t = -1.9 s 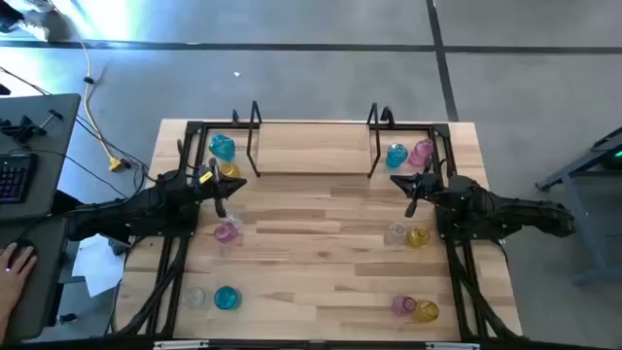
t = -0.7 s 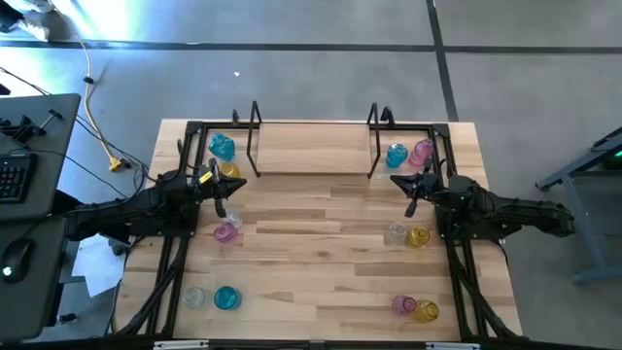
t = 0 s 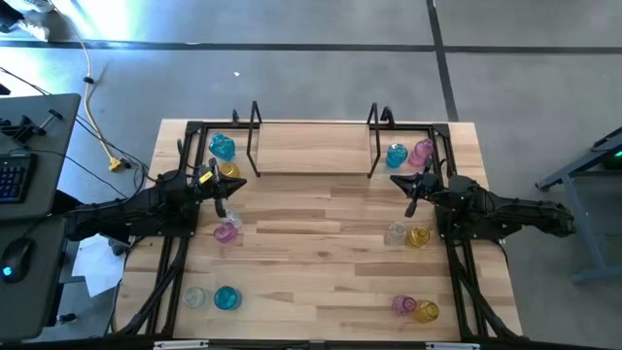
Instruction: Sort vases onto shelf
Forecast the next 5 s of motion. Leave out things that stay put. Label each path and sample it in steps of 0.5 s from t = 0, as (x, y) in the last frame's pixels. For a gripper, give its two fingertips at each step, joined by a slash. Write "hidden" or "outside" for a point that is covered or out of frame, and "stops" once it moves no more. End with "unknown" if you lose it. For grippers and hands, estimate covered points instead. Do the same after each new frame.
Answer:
robot's left gripper: (247, 181)/(247, 181) (246, 182)/(246, 182) (247, 191)/(247, 191) (270, 205)/(270, 205) (298, 198)/(298, 198) (311, 186)/(311, 186) (332, 179)/(332, 180) (318, 221)/(318, 221) (269, 217)/(269, 218) (241, 216)/(242, 223) (201, 265)/(199, 272)

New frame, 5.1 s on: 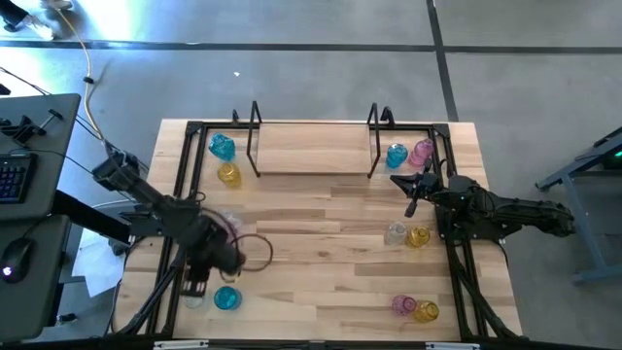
clear glass vase: (194, 297) hidden hidden hidden hidden hidden (236, 252) (260, 215) (285, 178) (304, 148) (303, 149)
robot's left gripper: (199, 272)/(198, 279) (191, 287)/(188, 295) (193, 286)/(192, 294) (190, 287)/(188, 295) (190, 288)/(188, 295) (193, 286)/(192, 287) (223, 250)/(223, 251) (275, 195)/(275, 195) (302, 153)/(302, 153) (293, 142)/(293, 142) (293, 142)/(293, 143)

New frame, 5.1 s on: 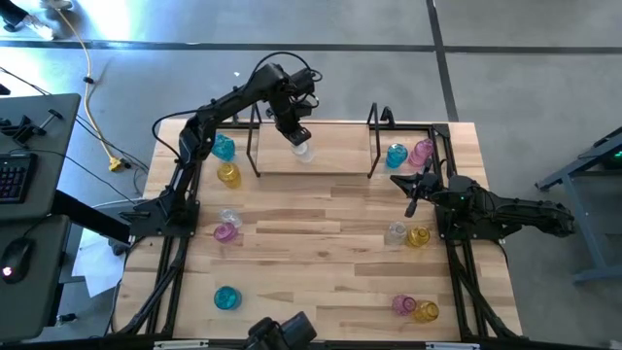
clear glass vase: (302, 150) (298, 155) (299, 154) (299, 154) (306, 149) (314, 144) (321, 141) (327, 139) (335, 136) stops
robot's left gripper: (293, 142)/(294, 143) (294, 139)/(297, 142) (299, 129)/(301, 132) (294, 151)/(294, 151) (293, 151)/(293, 151) (303, 141)/(303, 141) (312, 134)/(312, 134) (320, 133)/(320, 133) (330, 127)/(330, 127) (330, 142)/(330, 142) (334, 136)/(334, 136)

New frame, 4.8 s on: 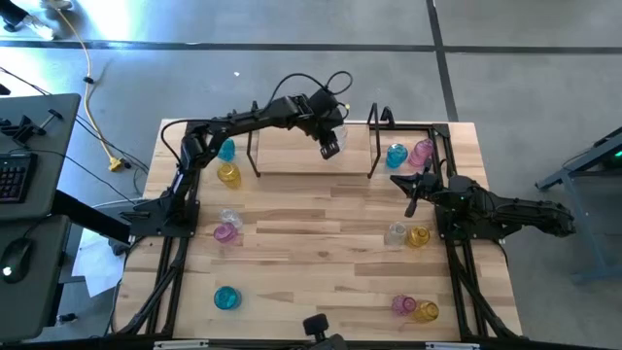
robot's left gripper: (336, 140)/(336, 140) (334, 137)/(334, 137) (328, 136)/(328, 136) (331, 133)/(331, 133) (335, 129)/(335, 129) (338, 136)/(338, 136) (342, 133)/(342, 133) (342, 131)/(342, 131) (355, 140)/(355, 140) (368, 145)/(368, 145) (354, 147)/(354, 147)

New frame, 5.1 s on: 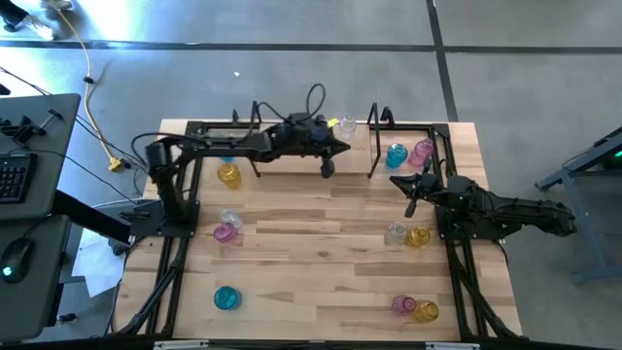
robot's left gripper: (349, 147)/(349, 147) (327, 163)/(327, 163) (318, 196)/(318, 196) (300, 187)/(300, 187) (298, 184)/(298, 184) (298, 185)/(298, 185) (299, 189)/(299, 189) stops
robot's right gripper: (390, 178)/(390, 178) (390, 178)/(390, 178) (390, 178)/(390, 178) (390, 178)/(390, 178) (389, 180)/(389, 180) (393, 178)/(393, 178) (384, 189)/(384, 189) (383, 217)/(383, 217) (401, 261)/(407, 253) (425, 303)/(436, 294) (434, 312)/(445, 302)

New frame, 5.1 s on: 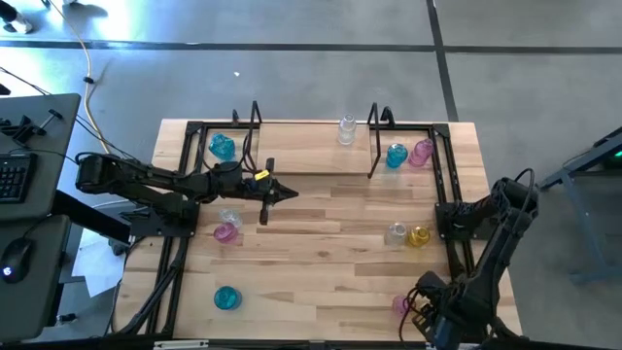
yellow glass vase: (426, 311) (426, 311) (426, 311) (426, 311) (423, 311) (421, 308) (423, 285) (385, 249) (337, 210) (334, 201) (335, 202)
robot's left gripper: (299, 195)/(299, 195) (299, 198)/(299, 198) (299, 198)/(299, 198) (298, 198)/(298, 198) (298, 198)/(298, 198) (298, 198)/(298, 198) (298, 198)/(298, 198) (298, 181)/(298, 181) (297, 171)/(297, 171) stops
robot's right gripper: (433, 311)/(444, 302) (433, 311)/(443, 301) (432, 309)/(439, 301) (432, 308)/(439, 302) (430, 311)/(435, 304) (434, 305)/(435, 304) (437, 283)/(437, 282) (393, 241)/(393, 241) (347, 204)/(347, 204) (341, 195)/(341, 195) (339, 192)/(339, 184)

